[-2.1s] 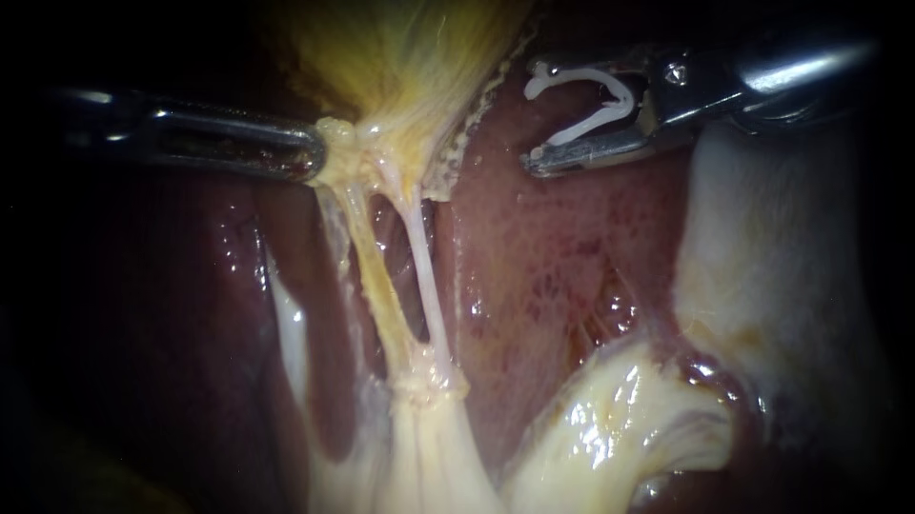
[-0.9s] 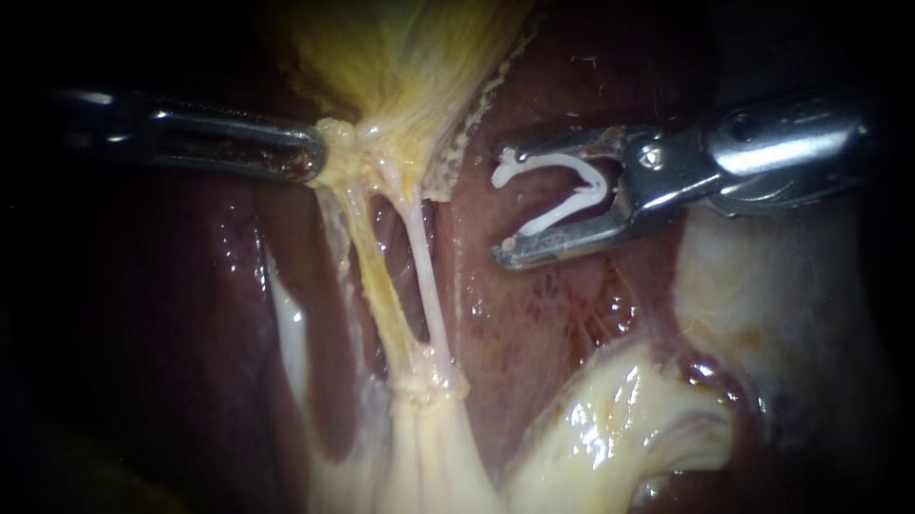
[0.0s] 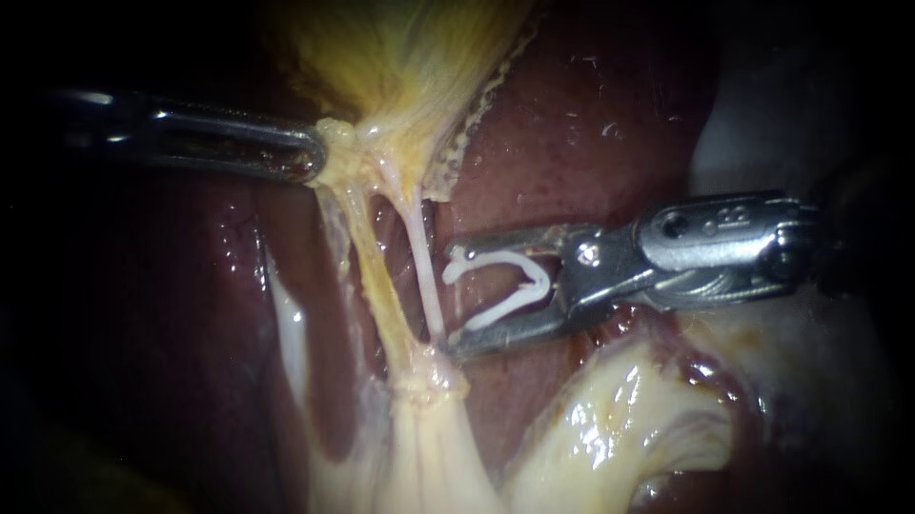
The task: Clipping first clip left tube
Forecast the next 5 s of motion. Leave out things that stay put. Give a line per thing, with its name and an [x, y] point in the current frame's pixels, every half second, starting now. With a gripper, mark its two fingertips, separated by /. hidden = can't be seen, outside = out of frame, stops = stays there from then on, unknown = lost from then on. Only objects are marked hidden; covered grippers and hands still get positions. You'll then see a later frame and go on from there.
white surgical clip: [497, 288] [468, 324] [455, 337] [421, 343] [393, 368] [380, 366] [369, 367] [359, 369] [353, 379] [388, 361] [449, 322]
yellow tube (cystic duct): [376, 283] [376, 283] [376, 283] [363, 284] [349, 288] [344, 289] [339, 290] [334, 291] [331, 295] [349, 290] [375, 284]
pale pink tube (cystic artery): [426, 281] [427, 281] [433, 278] [420, 281] [399, 284] [392, 283] [387, 285] [381, 286] [375, 292] [397, 287] [424, 281]
right gripper: [448, 250]/[448, 346] [421, 288]/[418, 382] [412, 301]/[405, 391] [378, 313]/[372, 399] [348, 344]/[348, 426] [332, 350]/[333, 427] [321, 350]/[323, 426] [310, 351]/[313, 424] [306, 357]/[313, 433] [340, 338]/[347, 419] [401, 294]/[407, 384]

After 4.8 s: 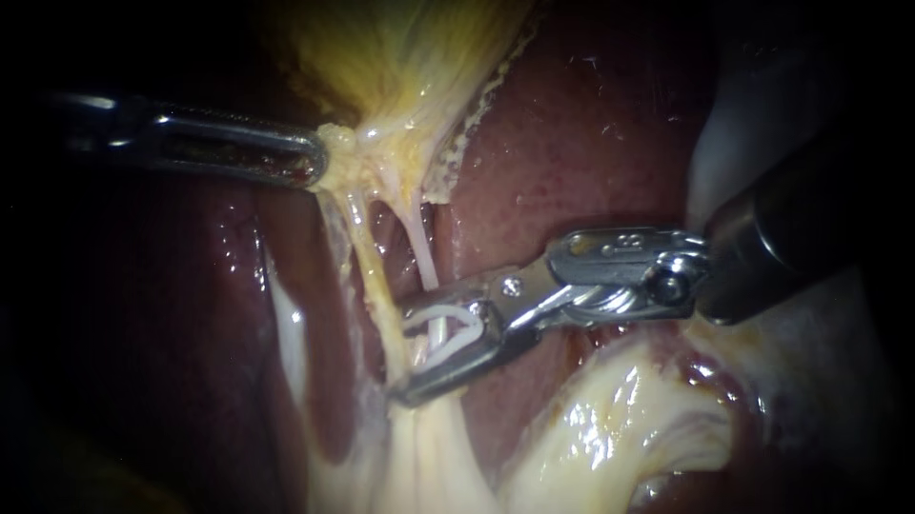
white surgical clip: [437, 336] [466, 303] [471, 300] [467, 303] [457, 312] [440, 320] [414, 329] [388, 338] [376, 384] [371, 399] [370, 381]
yellow tube (cystic duct): [375, 284] [376, 284] [376, 284] [376, 284] [376, 284] [371, 285] [360, 287] [348, 289] [360, 298] stops
right gripper: [389, 308]/[395, 398] [419, 273]/[425, 361] [424, 270]/[428, 357] [420, 273]/[423, 361] [409, 282]/[413, 370] [393, 292]/[397, 378] [367, 305]/[371, 386] [341, 317]/[345, 393] [327, 356]/[332, 442] [319, 378]/[327, 456] [316, 377]/[317, 419]

